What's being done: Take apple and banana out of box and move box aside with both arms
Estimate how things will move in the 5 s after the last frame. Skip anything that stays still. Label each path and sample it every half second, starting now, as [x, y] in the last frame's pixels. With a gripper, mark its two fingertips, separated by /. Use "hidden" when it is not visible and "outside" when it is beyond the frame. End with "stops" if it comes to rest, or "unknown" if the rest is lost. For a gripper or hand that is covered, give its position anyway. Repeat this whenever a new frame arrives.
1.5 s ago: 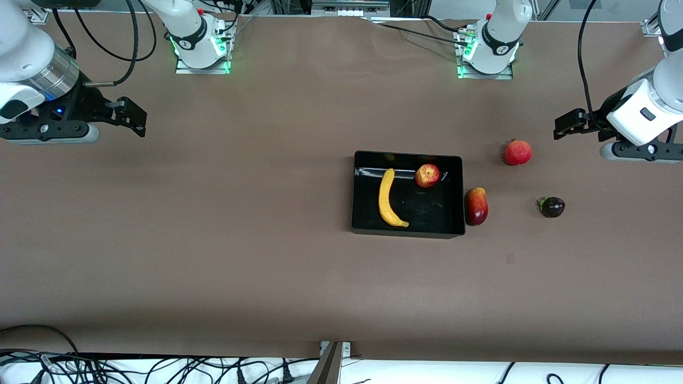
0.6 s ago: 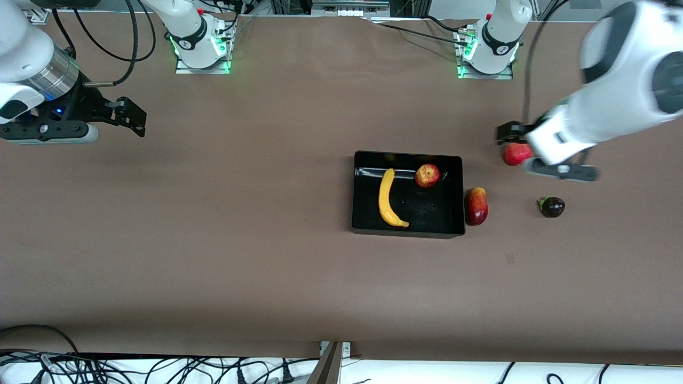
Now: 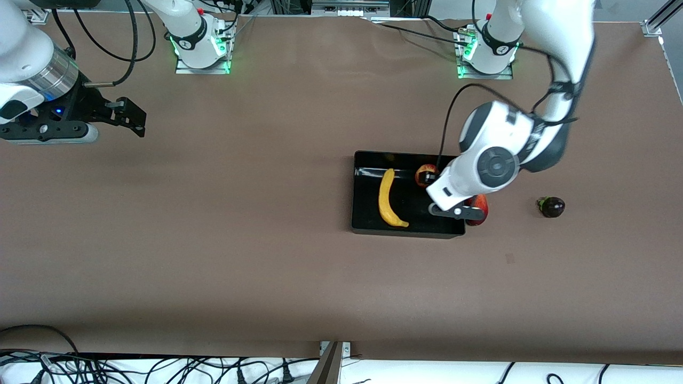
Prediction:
red-yellow apple: [428, 175] [439, 173] [449, 172] [484, 169] [499, 169] [491, 169] hidden [491, 169] hidden hidden hidden
yellow banana: [388, 201] [388, 201] [388, 201] [388, 201] [388, 201] [388, 201] [388, 201] [390, 200] [398, 195] [406, 191] [436, 202]
robot's left gripper: [426, 180]/[457, 184] [414, 177]/[440, 181] [417, 178]/[437, 181] [472, 170]/[495, 176] [490, 169]/[509, 177] [479, 167]/[502, 176] [445, 170]/[477, 180] [378, 191]/[406, 196] [372, 197]/[395, 200] [387, 196]/[398, 197] [475, 205]/[486, 208]

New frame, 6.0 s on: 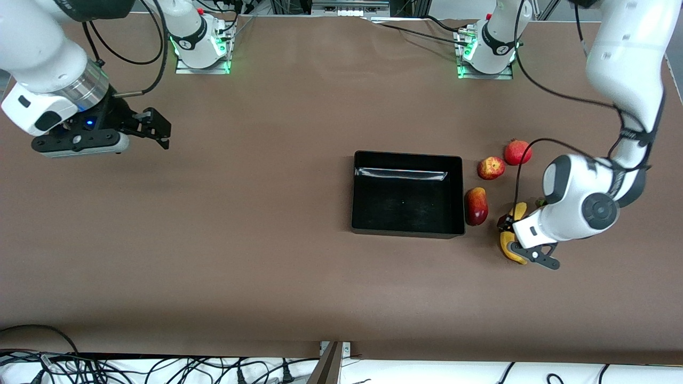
black plastic box: [408, 194] [408, 194] [408, 194] [408, 194] [408, 194] [408, 194] [408, 194] [408, 194] [406, 194] [388, 198] [321, 207]
robot's left gripper: [501, 229]/[523, 238] [516, 184]/[553, 194] [542, 168]/[585, 173] [554, 166]/[596, 170] [550, 159]/[592, 163] stops
robot's right gripper: [122, 149]/[165, 145] [127, 148]/[170, 143] [138, 148]/[181, 142] [154, 147]/[195, 140] [181, 144]/[220, 135] [207, 147]/[244, 138] [235, 149]/[271, 143] [327, 168]/[356, 169] [343, 181]/[363, 182] [337, 195]/[338, 195] [262, 211]/[263, 211]

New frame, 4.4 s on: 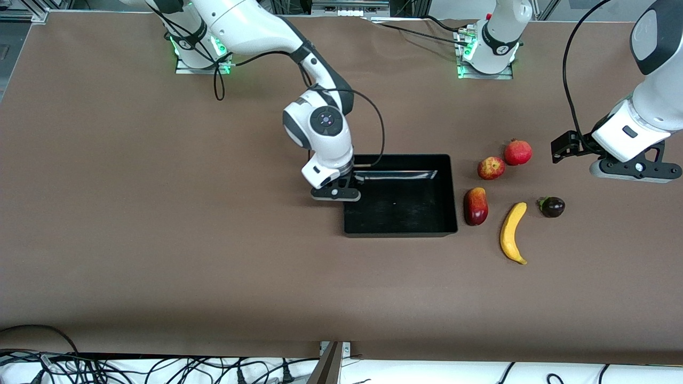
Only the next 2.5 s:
black plastic box: [400, 195] [344, 208] [242, 205] [204, 192] stops
robot's right gripper: [342, 192]/[346, 192] [285, 208]/[287, 208] [185, 206]/[187, 206] [152, 192]/[153, 192] [140, 198]/[155, 196] [88, 183]/[123, 176]

